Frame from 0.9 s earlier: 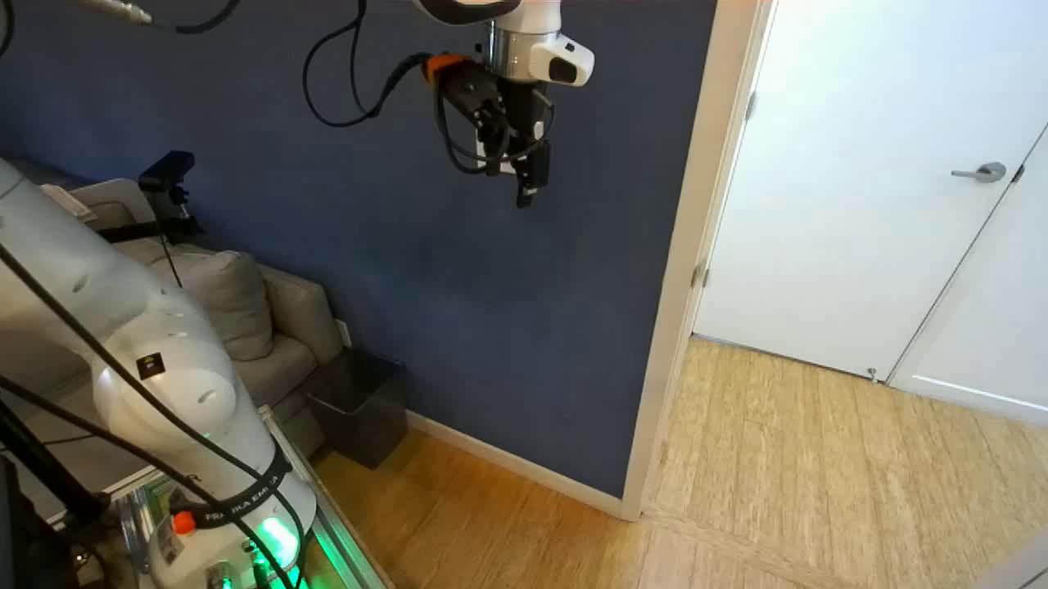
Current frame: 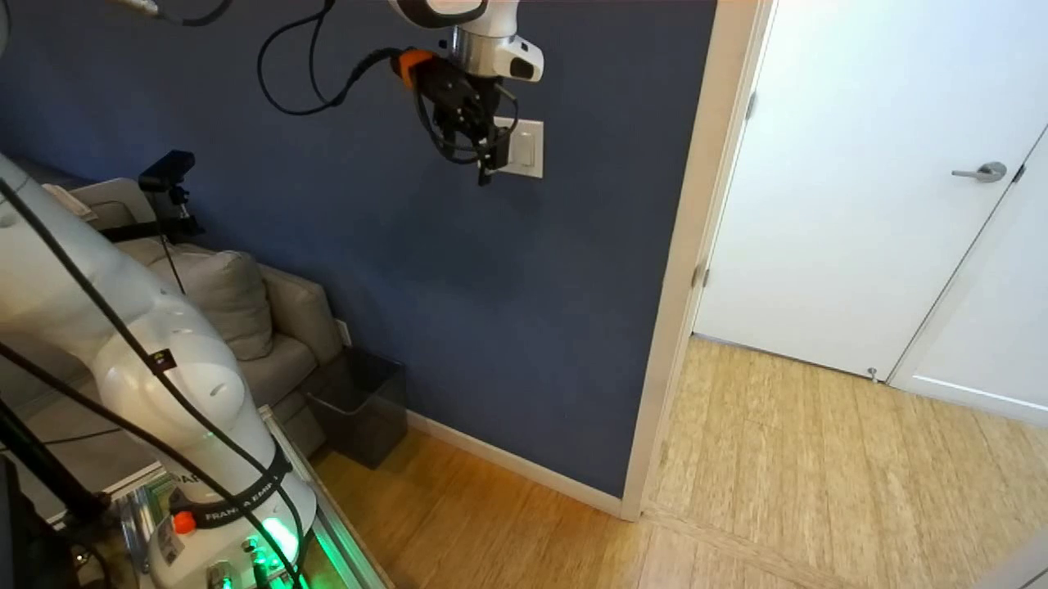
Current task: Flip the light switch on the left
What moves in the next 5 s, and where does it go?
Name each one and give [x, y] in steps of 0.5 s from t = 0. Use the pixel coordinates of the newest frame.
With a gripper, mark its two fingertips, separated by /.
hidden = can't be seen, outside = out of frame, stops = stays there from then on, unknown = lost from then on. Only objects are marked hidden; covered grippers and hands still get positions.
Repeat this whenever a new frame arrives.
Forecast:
gripper: [485, 185]/[452, 159] [468, 166]/[439, 133] [482, 176]/[460, 138] [482, 175]/[461, 138] [482, 173]/[468, 131] [484, 182]/[477, 141] [485, 183]/[482, 142] stops

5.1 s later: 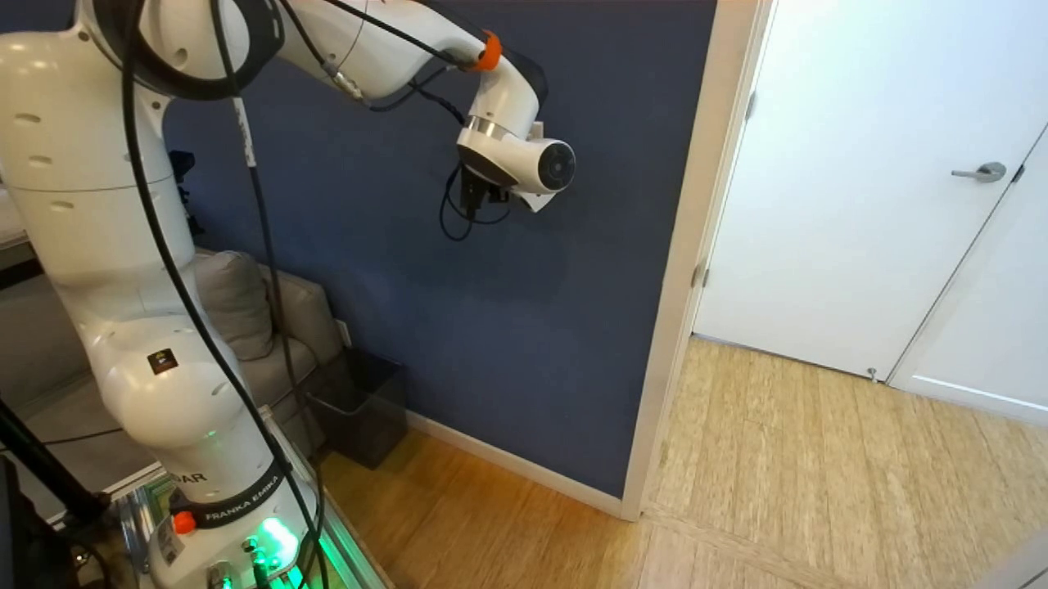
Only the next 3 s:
gripper: [485, 188]/[487, 148] [484, 189]/[488, 149] [485, 194]/[490, 155] [481, 188]/[484, 147] [471, 186]/[469, 146] [437, 158]/[425, 128] [416, 142]/[393, 124]

